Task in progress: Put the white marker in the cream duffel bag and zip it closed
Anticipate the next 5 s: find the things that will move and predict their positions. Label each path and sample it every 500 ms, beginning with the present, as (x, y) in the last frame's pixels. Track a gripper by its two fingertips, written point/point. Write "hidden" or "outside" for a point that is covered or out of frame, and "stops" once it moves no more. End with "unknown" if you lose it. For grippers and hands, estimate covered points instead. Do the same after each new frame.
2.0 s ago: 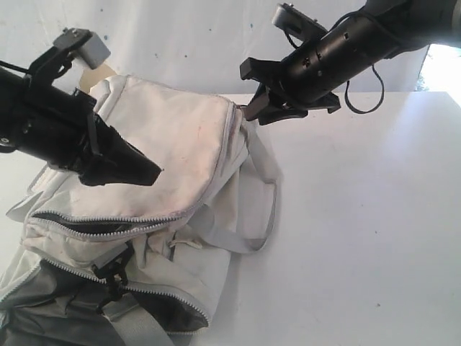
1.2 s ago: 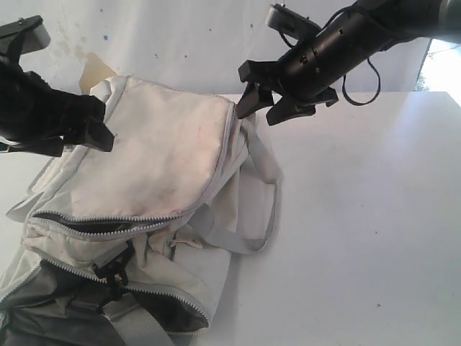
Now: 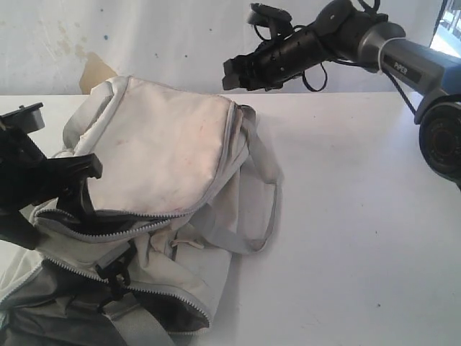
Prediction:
cream duffel bag: (133, 210) (133, 211) (134, 212) (136, 205) (160, 200) (190, 197) (198, 201) stops
robot's left gripper: (36, 244)/(102, 224) (45, 244)/(110, 221) (74, 231)/(90, 224) (56, 191)/(59, 190) (77, 135)/(80, 134) (94, 135)/(96, 135) (98, 136)/(100, 135) (60, 128)/(92, 126) (105, 113)/(137, 117) (159, 125)/(191, 133) (157, 124)/(188, 133)
robot's right gripper: (222, 85)/(245, 87) (217, 104)/(237, 102) (220, 114)/(225, 114) (240, 119)/(246, 119) (275, 124)/(281, 124) (315, 126)/(323, 127) (324, 149)/(333, 151) (323, 149)/(358, 154) (344, 140)/(373, 150) (359, 177)/(374, 174) (334, 194)/(342, 188)

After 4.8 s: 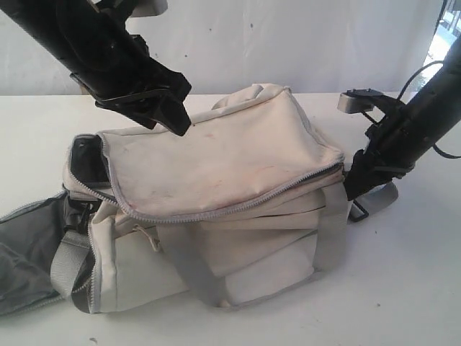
cream duffel bag: (199, 202) (197, 201) (200, 202) (201, 202) (201, 203) (201, 203) (201, 204) (202, 205) (202, 206) (205, 207) (218, 207)
robot's left gripper: (158, 124)/(190, 133) (156, 124)/(187, 133) (155, 124)/(187, 133) (155, 124)/(187, 133) (149, 131)/(181, 140) (150, 128)/(182, 137) (148, 127)/(180, 137) stops
robot's right gripper: (342, 198)/(352, 193) (332, 187)/(340, 179) (334, 181)/(337, 179) (373, 180)/(374, 180) (346, 180)/(348, 180) (349, 190)/(369, 189) (376, 203)/(387, 199) (347, 208)/(354, 202) (337, 204)/(342, 192) (347, 205)/(347, 204) (363, 201)/(365, 200)

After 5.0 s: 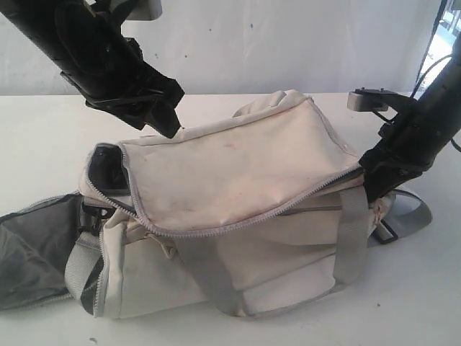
cream duffel bag: (218, 207) (220, 208) (223, 208) (224, 208) (224, 208) (226, 207) (229, 208) (234, 207) stops
robot's left gripper: (147, 125)/(179, 135) (147, 125)/(179, 135) (147, 125)/(179, 135) (147, 125)/(179, 135) (147, 125)/(179, 135) (148, 124)/(179, 134) (138, 127)/(169, 140) (138, 128)/(169, 140) stops
robot's right gripper: (363, 201)/(365, 200) (364, 203)/(372, 202) (365, 203)/(372, 202) (373, 207)/(384, 206) (378, 205)/(379, 205) (380, 197)/(381, 197) (375, 199)/(377, 200) (387, 188)/(389, 189) (373, 195)/(396, 198) (376, 196)/(398, 197) (387, 195)/(388, 195)

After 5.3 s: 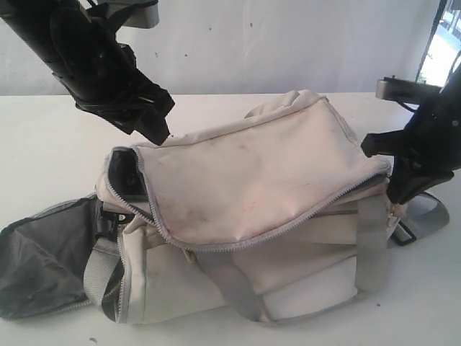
cream duffel bag: (235, 210) (225, 211) (220, 215) stops
robot's left gripper: (137, 130)/(168, 143) (142, 131)/(173, 142) (197, 129)/(227, 137) (247, 176)/(277, 190) (301, 191)/(337, 212) (345, 212)/(386, 236) (339, 222)/(377, 243) (344, 241)/(386, 254) (333, 230)/(373, 243) (337, 240)/(377, 249) (345, 251)/(347, 251)
robot's right gripper: (391, 201)/(392, 201) (352, 187)/(352, 187) (339, 222)/(340, 222) (316, 210)/(341, 218) (326, 174)/(352, 184) (373, 185)/(403, 193) (377, 187)/(407, 194) (377, 187)/(407, 194) (377, 187)/(407, 194) (377, 187)/(407, 194) (372, 186)/(402, 194)

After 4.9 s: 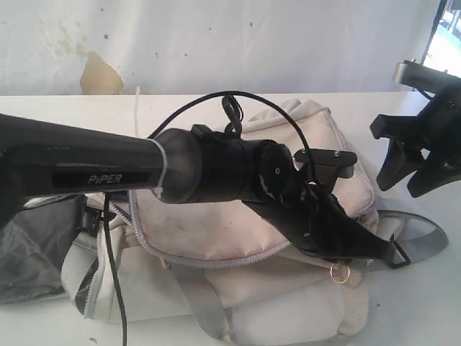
cream duffel bag: (218, 217) (217, 217) (215, 217) (214, 217) (214, 215) (214, 214) (214, 213) (208, 208) (203, 202) stops
robot's left gripper: (349, 255)/(351, 255) (341, 243)/(343, 244) (341, 249)/(343, 250) (302, 249)/(303, 250) (238, 234)/(239, 235) (159, 226)/(160, 227) (86, 225)/(88, 226) (62, 177)/(64, 178) (61, 164)/(63, 164) (75, 139)/(76, 140) (76, 143)/(77, 143)
robot's right gripper: (377, 187)/(407, 194) (358, 211)/(380, 220) (351, 201)/(371, 210) (354, 199)/(358, 200) (354, 190)/(358, 192) (355, 186)/(358, 187) (360, 186)/(364, 188) (356, 185)/(359, 186) (346, 171)/(349, 172) (335, 150)/(364, 153) (244, 155)/(263, 146)

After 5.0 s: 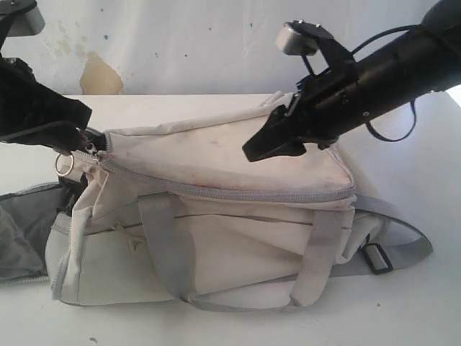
robot's left gripper: (76, 143)/(77, 143) (76, 143)/(78, 143) (77, 142)/(78, 142) (80, 141)/(82, 140) (85, 137)/(86, 136) (84, 139)/(85, 138) (56, 145)/(58, 144) (68, 122)/(70, 122) (53, 112)/(55, 111) (57, 103)/(59, 103) (32, 104)/(34, 103)
robot's right gripper: (244, 155)/(263, 146) (179, 158)/(199, 137) (132, 174)/(153, 146) (112, 190)/(130, 163) (103, 193)/(122, 166) (117, 185)/(120, 181) (115, 184)/(117, 181) (120, 183)/(122, 180) (127, 186)/(129, 183) (127, 177)/(129, 174) (131, 176)/(133, 173)

